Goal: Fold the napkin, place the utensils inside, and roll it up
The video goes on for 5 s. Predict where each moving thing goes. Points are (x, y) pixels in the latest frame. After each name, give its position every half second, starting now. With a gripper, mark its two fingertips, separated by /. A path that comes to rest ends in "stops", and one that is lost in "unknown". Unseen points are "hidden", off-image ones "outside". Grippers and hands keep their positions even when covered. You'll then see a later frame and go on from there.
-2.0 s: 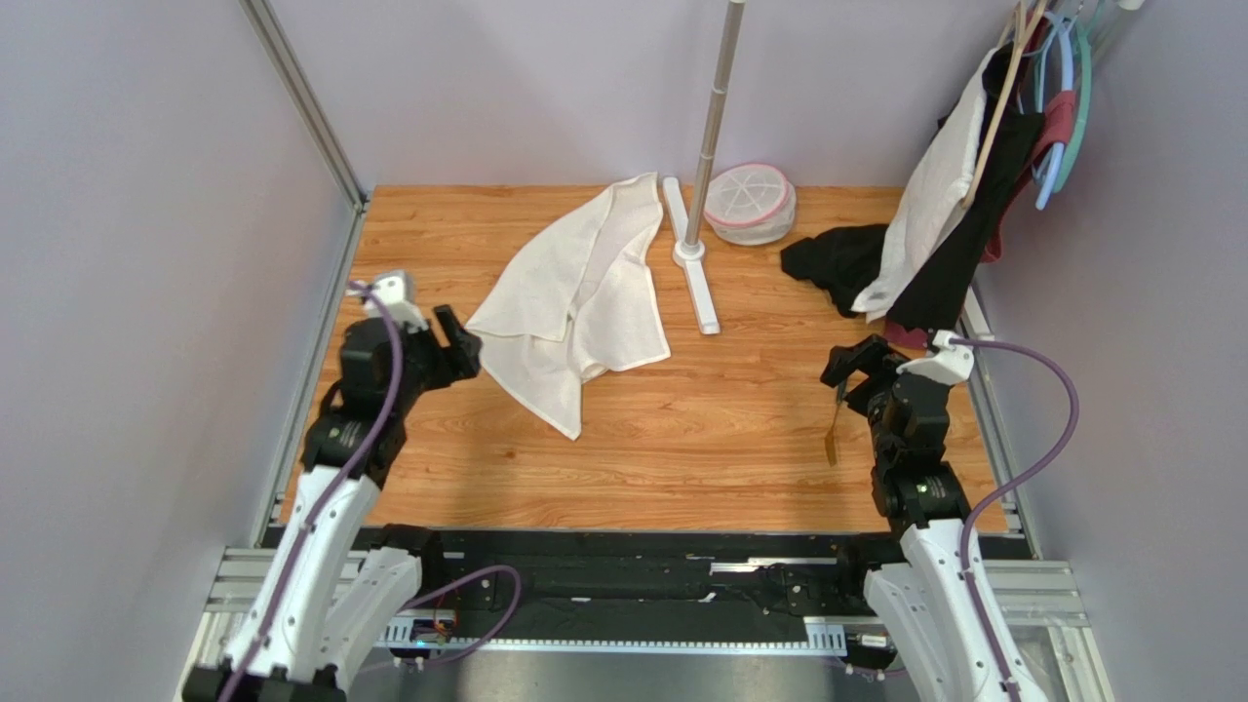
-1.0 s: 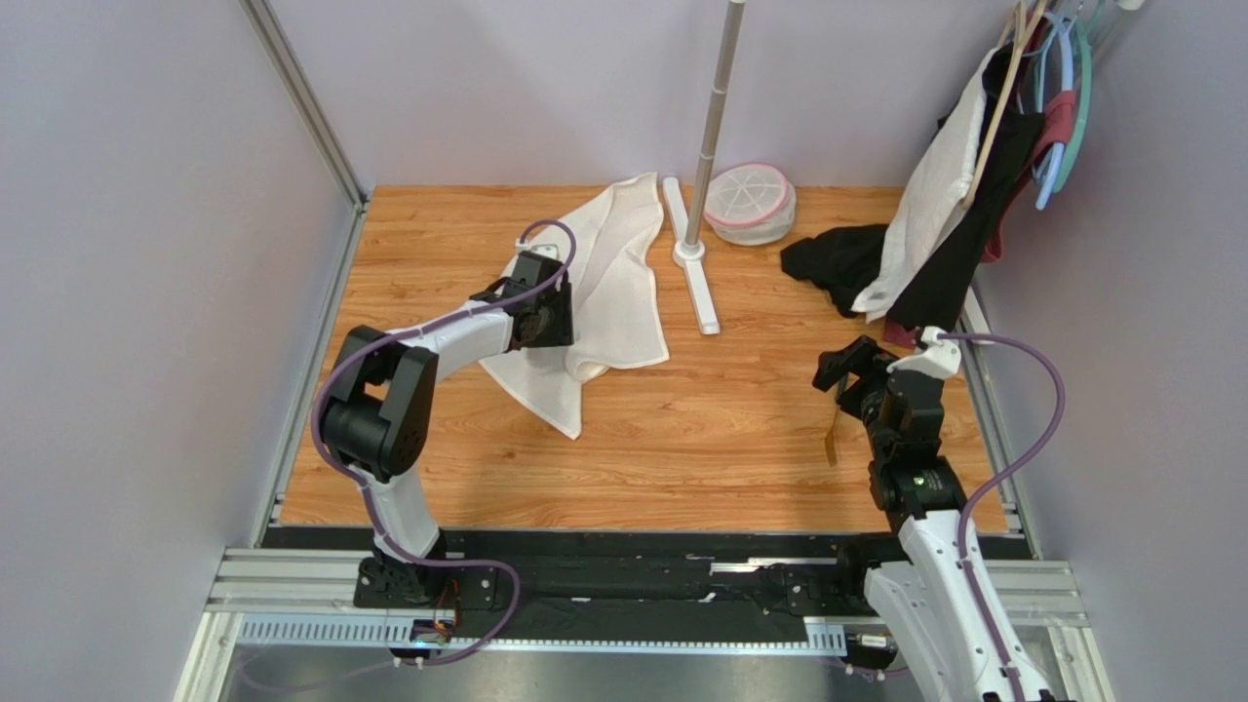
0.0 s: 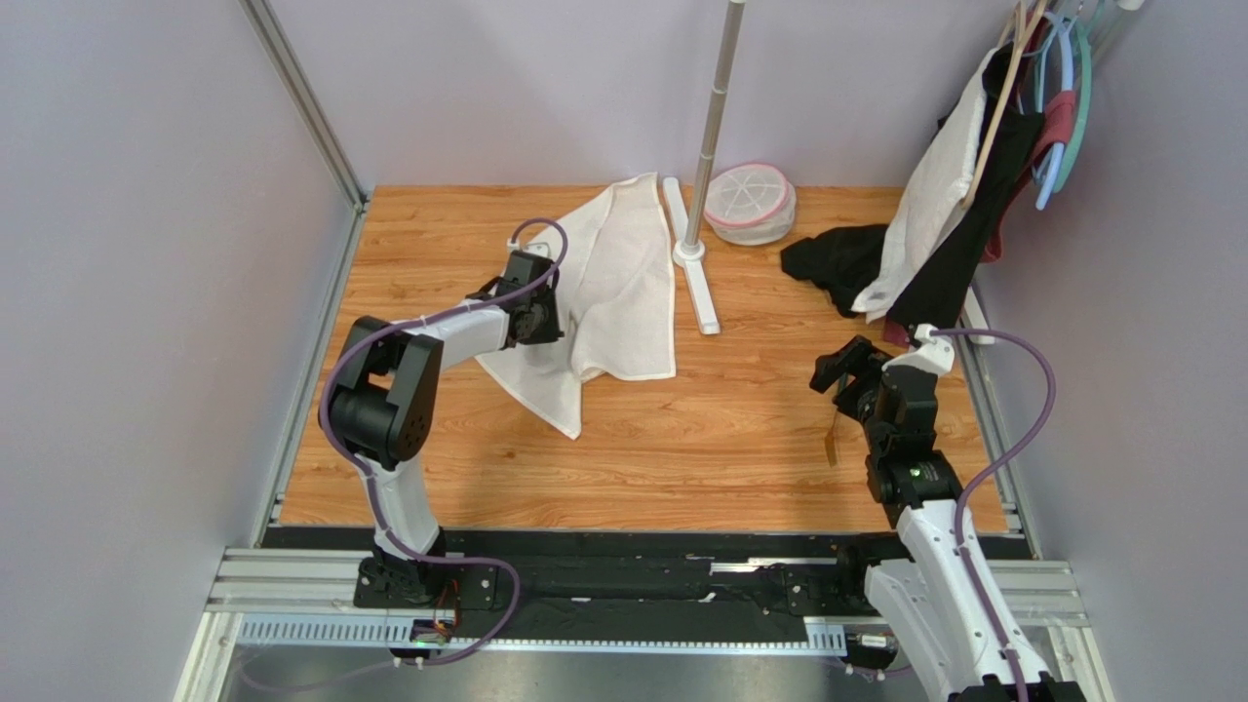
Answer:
white cloth napkin: (583, 306) (581, 304) (564, 293) (558, 293) (558, 293) (560, 296) (562, 308) (562, 326) (560, 326) (550, 358) (546, 371)
robot's left gripper: (552, 332)/(553, 332) (516, 295)/(516, 295) (441, 245)/(441, 245) (404, 272)/(427, 241) (517, 337)/(545, 312) (519, 380)/(553, 355) (475, 402)/(513, 377) (449, 374)/(495, 352) (435, 378)/(482, 358) (421, 373)/(468, 352) (451, 361)/(496, 353)
robot's right gripper: (820, 360)/(864, 384) (819, 361)/(862, 385) (815, 363)/(858, 385) (748, 354)/(793, 360) (634, 328)/(672, 327) (628, 358)/(664, 360) (671, 380)/(712, 380) (618, 382)/(659, 370) (526, 440)/(560, 421) (482, 502)/(512, 477) (568, 421)/(606, 403)

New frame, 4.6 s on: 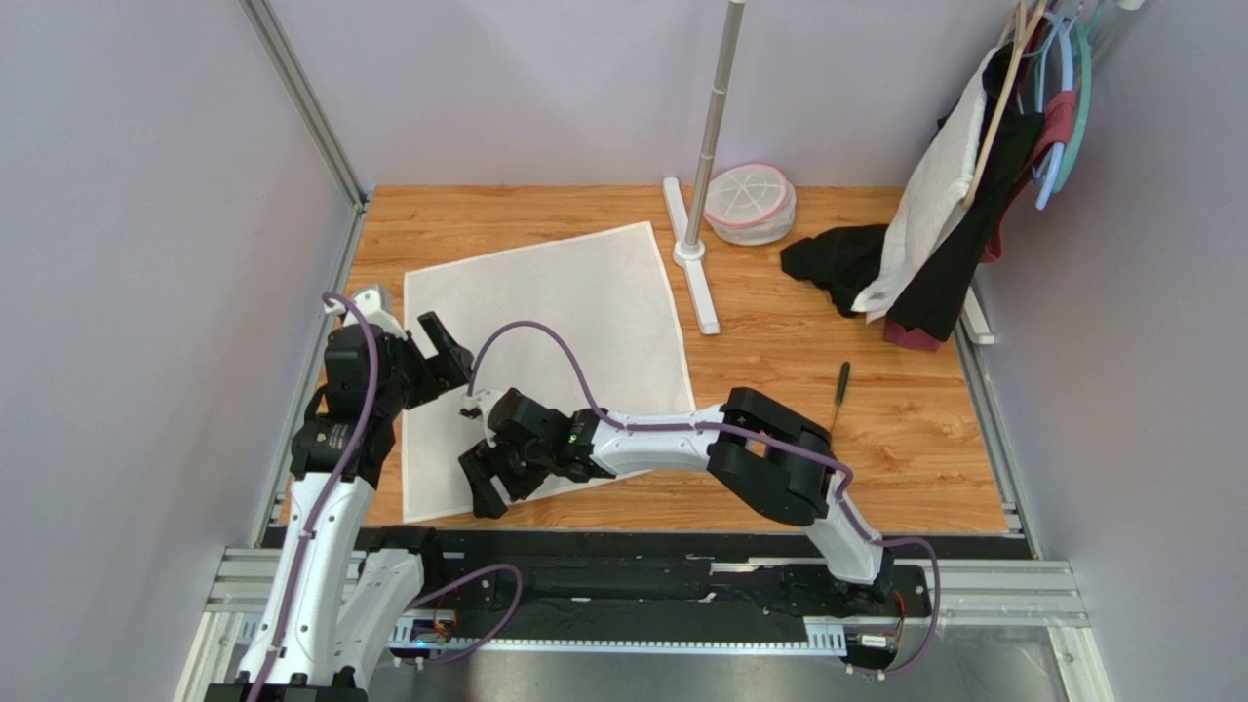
white cloth napkin: (546, 371) (546, 371) (546, 371) (546, 371) (546, 371) (545, 371) (526, 363) (499, 351) (493, 345) (486, 339) (478, 334)
robot's left gripper: (419, 374)/(467, 354) (519, 368)/(562, 373) (692, 425)/(710, 438) (704, 439)/(719, 450) (699, 444)/(715, 455) (711, 443)/(711, 443) (630, 353)/(630, 353) (485, 303)/(485, 303) (442, 293)/(442, 293) (417, 278)/(417, 278) (410, 273)/(410, 273)
robot's right gripper: (479, 508)/(509, 482) (645, 365)/(686, 359) (794, 363)/(836, 379) (798, 368)/(838, 386) (795, 369)/(835, 386) stops

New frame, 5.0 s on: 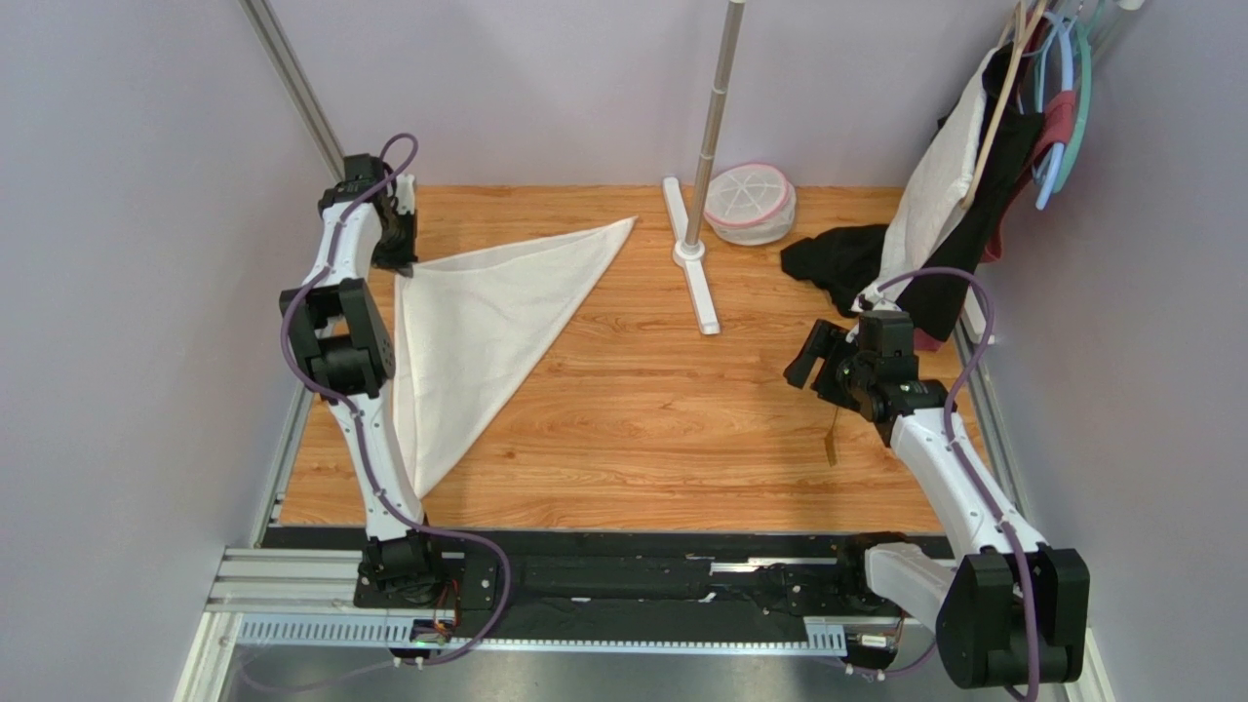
white cloth napkin: (478, 333) (474, 330) (467, 317) (461, 311) (454, 307) (454, 312) (454, 312) (455, 312) (506, 335) (616, 376) (616, 376)
robot's left gripper: (410, 273)/(410, 273) (404, 269)/(404, 269) (396, 247)/(396, 247) (392, 235)/(392, 235) (381, 217)/(381, 217) (356, 223)/(404, 216) (484, 318)/(526, 306) (498, 342)/(539, 326) (547, 355)/(590, 344) (679, 377)/(721, 372) (587, 313)/(630, 304)
robot's right gripper: (787, 372)/(826, 388) (786, 374)/(826, 390) (786, 374)/(825, 390) (785, 376)/(824, 392) (784, 380)/(823, 396) (772, 375)/(810, 389) (669, 368)/(705, 374) (641, 371)/(677, 376) (655, 369)/(693, 373) (688, 363)/(729, 366) (686, 373)/(728, 375)

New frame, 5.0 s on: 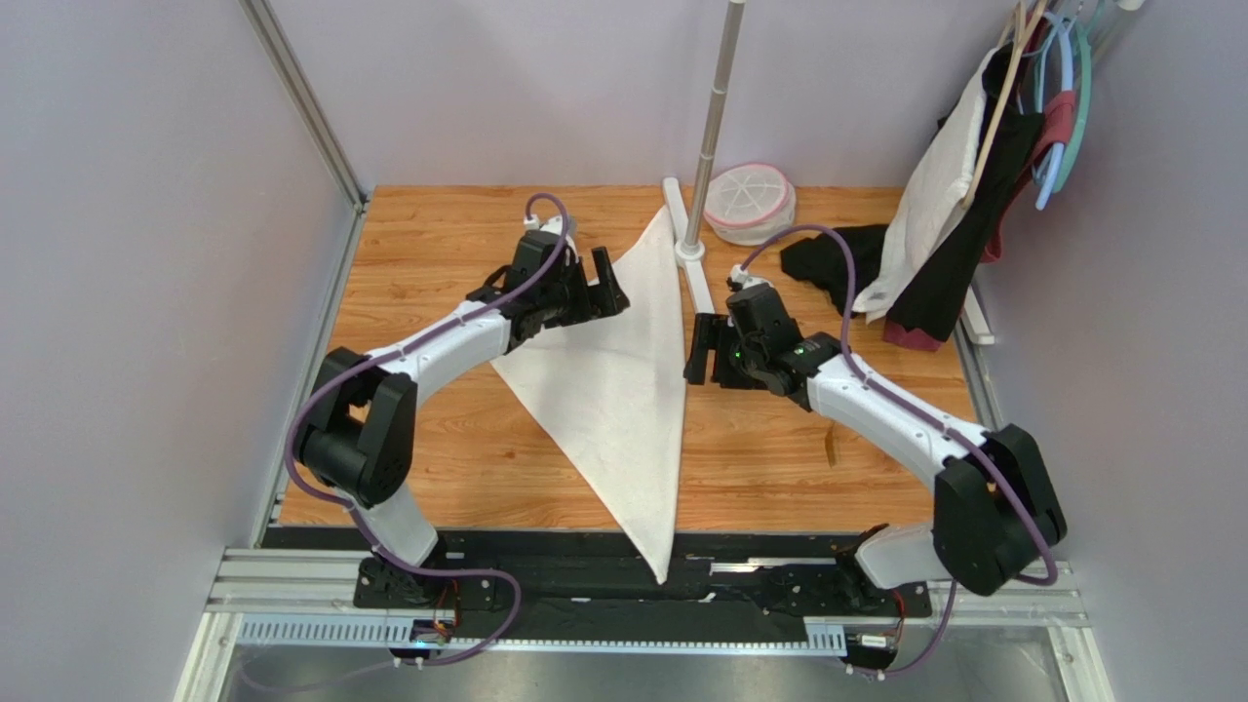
robot's left gripper: (587, 313)/(630, 304) (561, 375)/(604, 364) (560, 380)/(601, 365) (560, 380)/(600, 364) (554, 363)/(596, 350) (547, 379)/(587, 363) (549, 379)/(588, 362) (548, 353)/(591, 340) (471, 278)/(519, 265) (454, 295)/(501, 287) (460, 296)/(505, 288)
robot's right gripper: (686, 373)/(728, 375) (611, 318)/(645, 322) (582, 311)/(612, 318) (577, 300)/(607, 309) (555, 290)/(583, 298) (554, 301)/(581, 312) (555, 284)/(582, 298) (542, 280)/(567, 291) (663, 267)/(695, 274) (833, 369)/(865, 384) (841, 392)/(857, 399)

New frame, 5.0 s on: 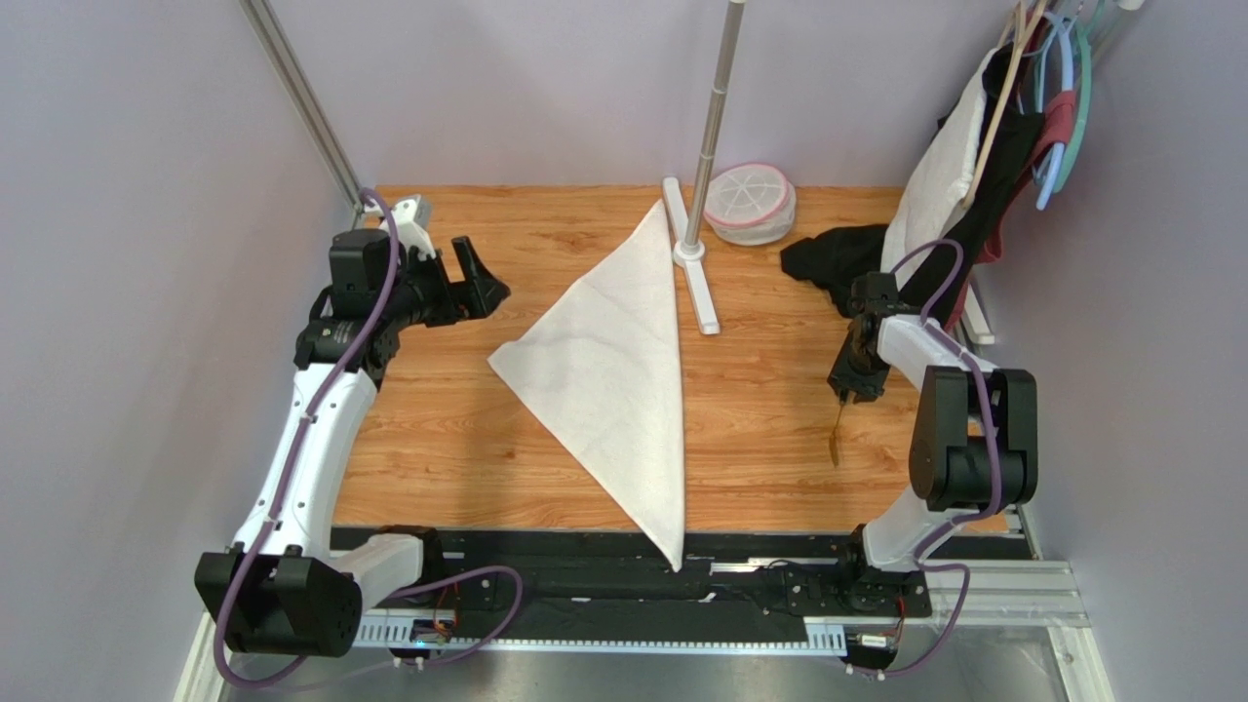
gold fork with dark handle: (840, 415) (785, 404) (707, 387) (671, 376) (674, 382) stops
robot's right gripper: (841, 392)/(856, 399) (820, 393)/(822, 394) (681, 342)/(683, 342) (666, 356)/(668, 356) (672, 367)/(679, 364) (645, 367)/(672, 360) (654, 406)/(682, 402) (646, 410)/(673, 406) (652, 412)/(679, 408) (668, 405)/(695, 404) (658, 414)/(684, 413)

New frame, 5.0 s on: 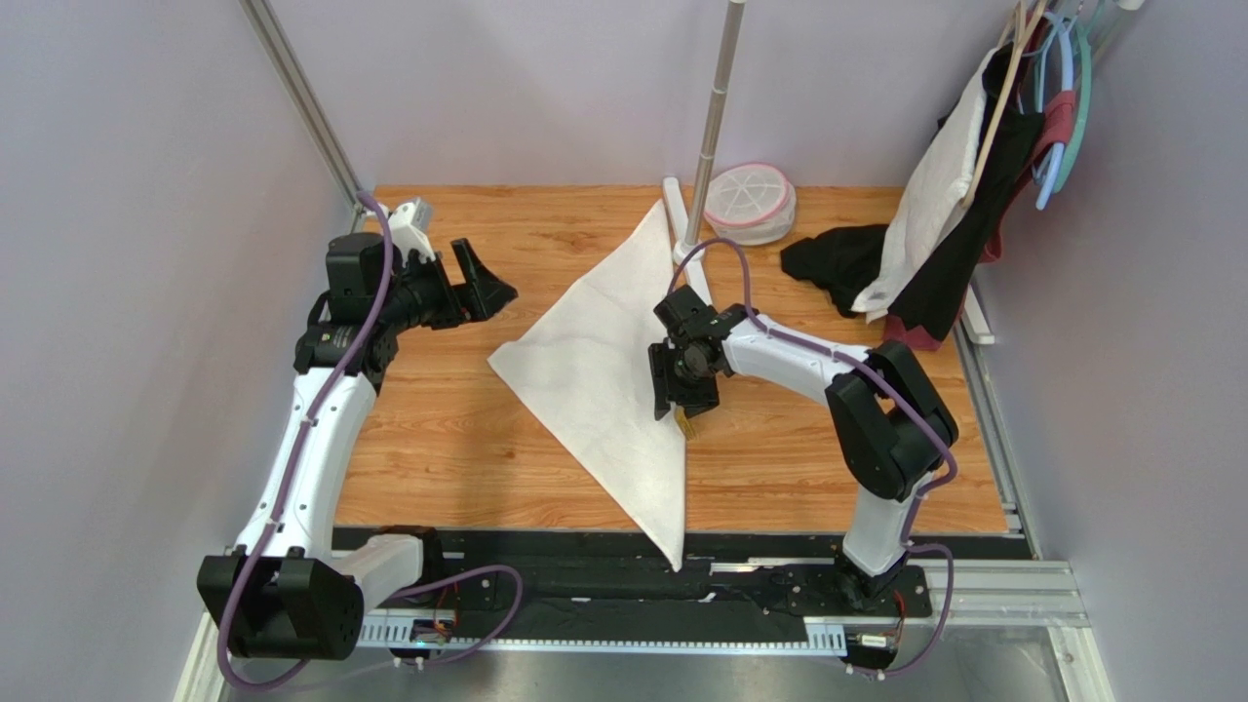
robot's right gripper: (657, 416)/(683, 414) (635, 428)/(660, 424) (652, 364)/(669, 363) (660, 359)/(672, 358) (657, 354)/(667, 353) (654, 359)/(664, 358) (656, 358)/(662, 357) (659, 350)/(665, 350) (666, 346)/(672, 346) (660, 359)/(688, 356) (686, 514)/(712, 513)

